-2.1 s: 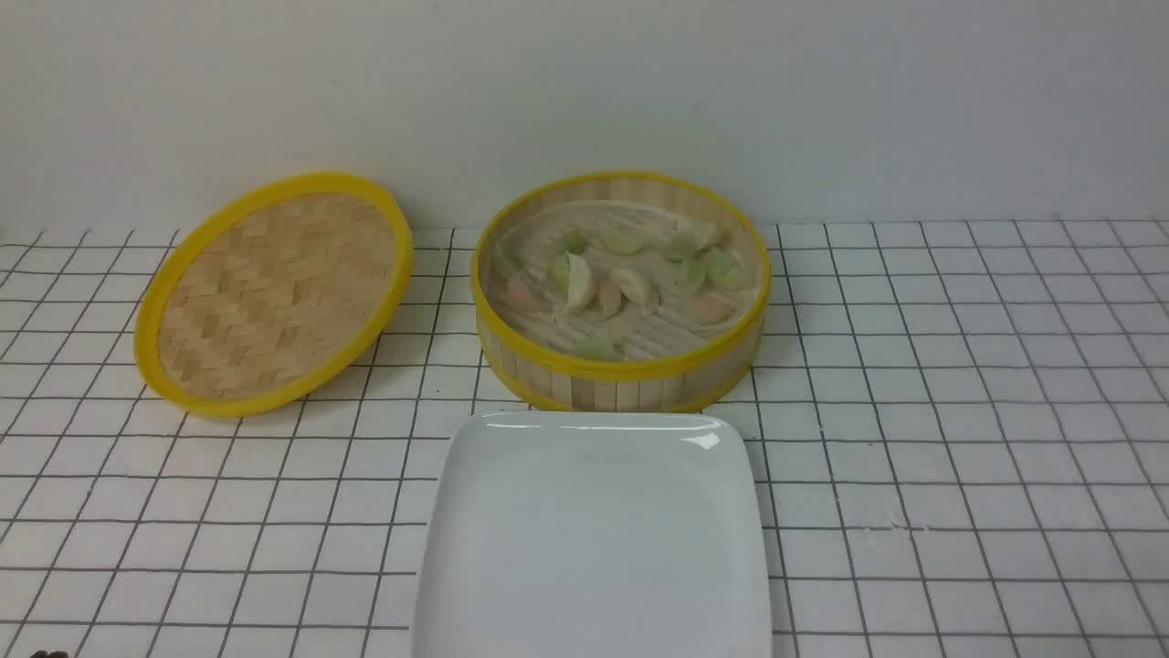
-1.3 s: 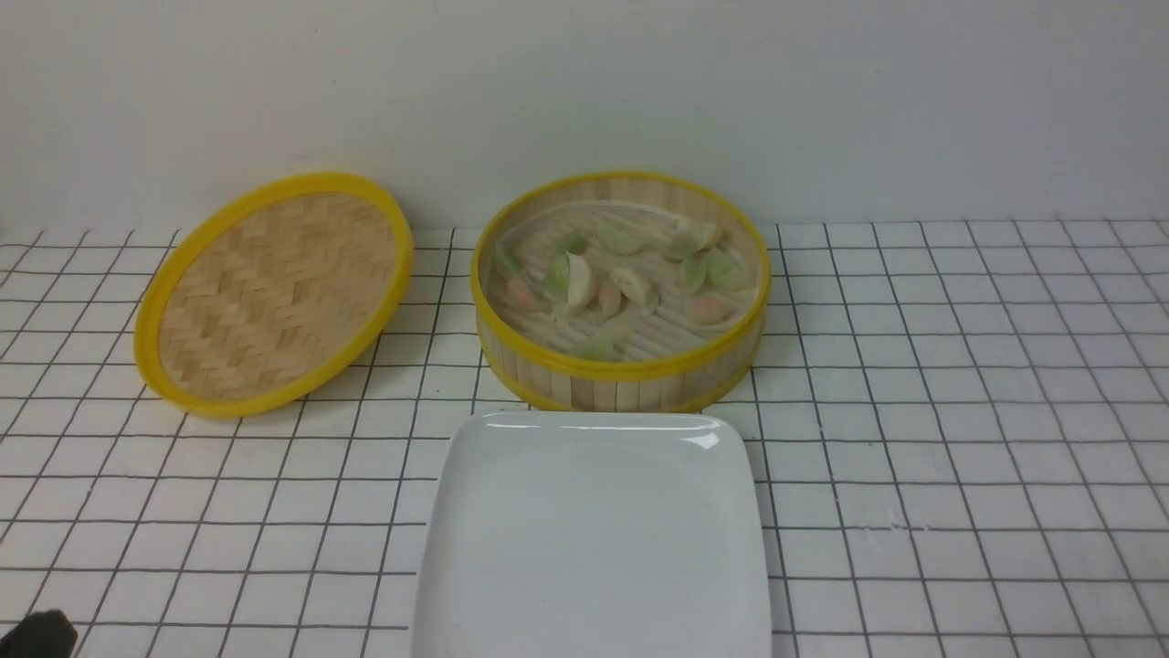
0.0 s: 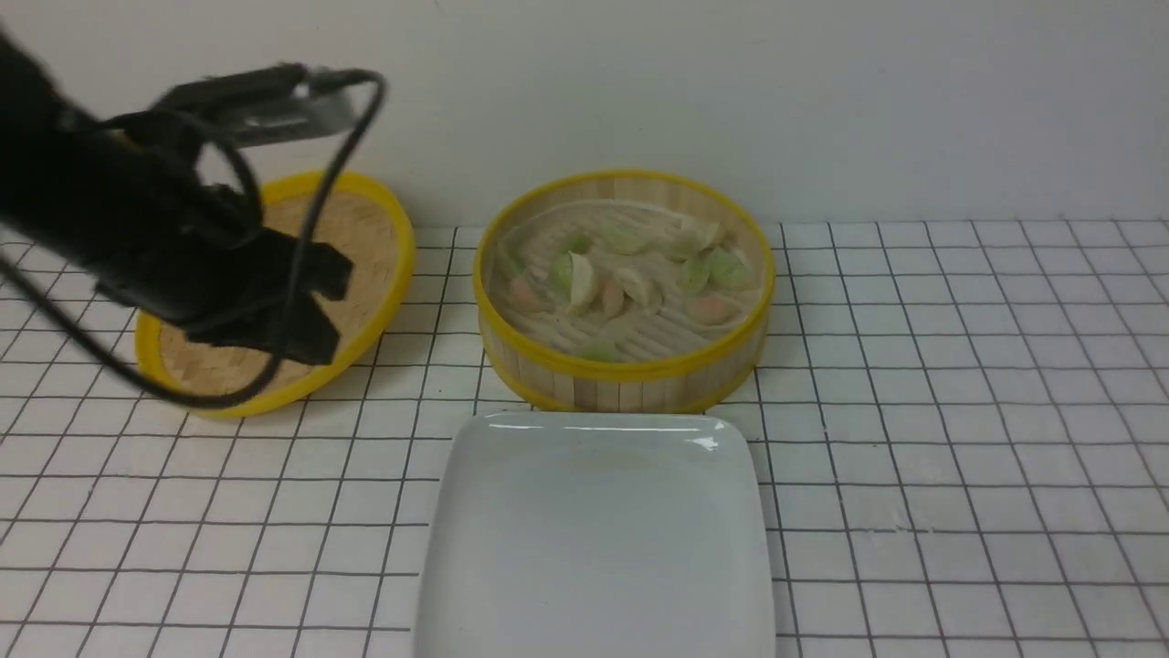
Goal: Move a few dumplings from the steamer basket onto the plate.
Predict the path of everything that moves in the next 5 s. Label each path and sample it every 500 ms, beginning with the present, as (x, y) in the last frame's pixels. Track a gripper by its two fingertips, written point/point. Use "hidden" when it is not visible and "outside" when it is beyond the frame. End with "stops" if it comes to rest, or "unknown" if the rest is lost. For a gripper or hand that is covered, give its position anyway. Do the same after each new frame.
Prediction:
white dumpling: (579, 281) (579, 281) hidden hidden hidden hidden (583, 521) stops
pink dumpling: (709, 309) (709, 309) (709, 309) (709, 309) (709, 309) (709, 309) (709, 309) (709, 309) (709, 309) hidden (670, 314)
robot's left gripper: (334, 346)/(334, 346) (517, 241)/(517, 241) (549, 271)/(586, 286) (564, 298)/(577, 303) (536, 159)/(554, 165) (524, 507)/(540, 520) (543, 485)/(590, 519) (430, 313)/(430, 313) (298, 416)/(298, 416) (288, 427)/(288, 427) (286, 426)/(286, 426)
robot's right gripper: outside outside outside outside outside outside (1110, 430)/(1111, 430) (848, 223)/(850, 223) (693, 291)/(729, 272) (692, 316)/(715, 302) (662, 240)/(688, 233)

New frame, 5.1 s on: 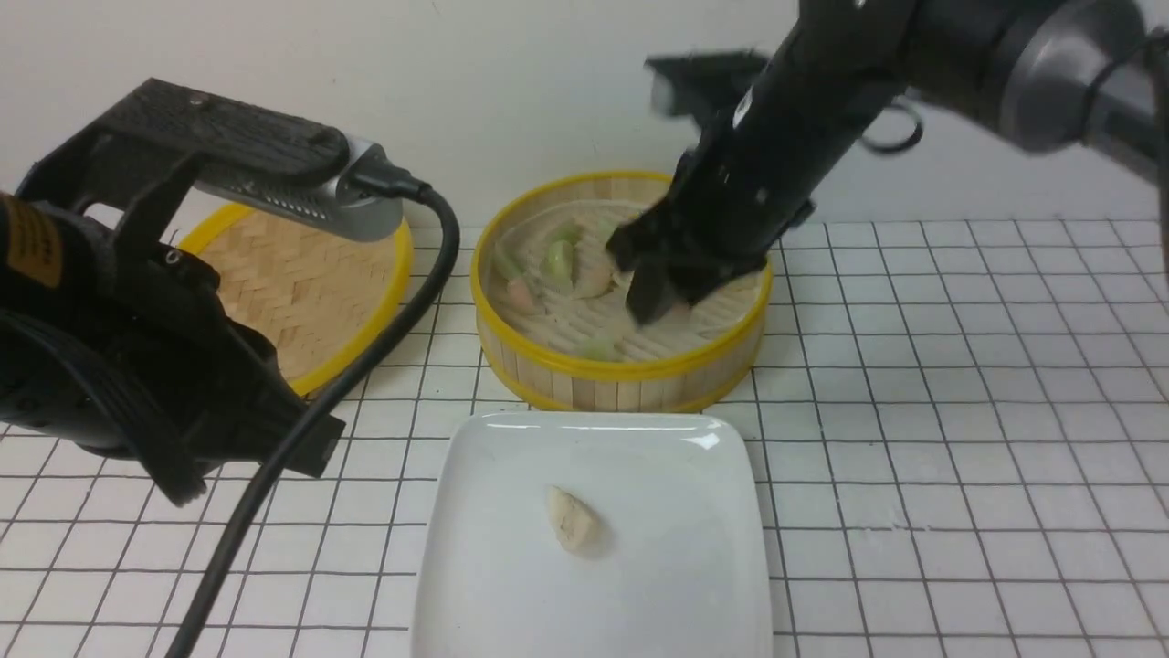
pink dumpling: (670, 314) (630, 486) (617, 512) stops
robot's left gripper: (287, 425)/(287, 425) (301, 400)/(301, 400) (307, 390)/(307, 390) (338, 330)/(338, 330) (283, 343)/(283, 343) outside outside (86, 656)/(86, 656) outside stops
robot's right gripper: (642, 303)/(669, 296) (602, 487)/(648, 466) (716, 296)/(733, 289) outside outside outside outside outside outside outside outside

